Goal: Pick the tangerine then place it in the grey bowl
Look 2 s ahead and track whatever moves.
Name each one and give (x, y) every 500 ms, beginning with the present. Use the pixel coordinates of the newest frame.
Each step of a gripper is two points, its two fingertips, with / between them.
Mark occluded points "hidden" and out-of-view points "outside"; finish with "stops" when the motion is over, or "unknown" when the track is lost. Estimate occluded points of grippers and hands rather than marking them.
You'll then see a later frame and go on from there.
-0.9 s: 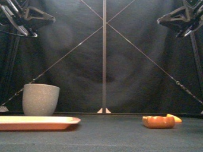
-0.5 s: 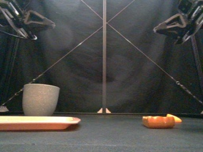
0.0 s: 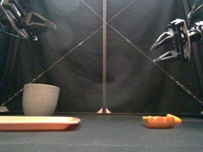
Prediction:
left gripper: (56, 26)/(55, 29) (55, 30)/(54, 32) (55, 30)/(54, 32) stops
right gripper: (150, 50)/(154, 61) (153, 65)/(163, 82) (159, 87)/(171, 100) (163, 105)/(177, 115) (164, 111)/(179, 120)

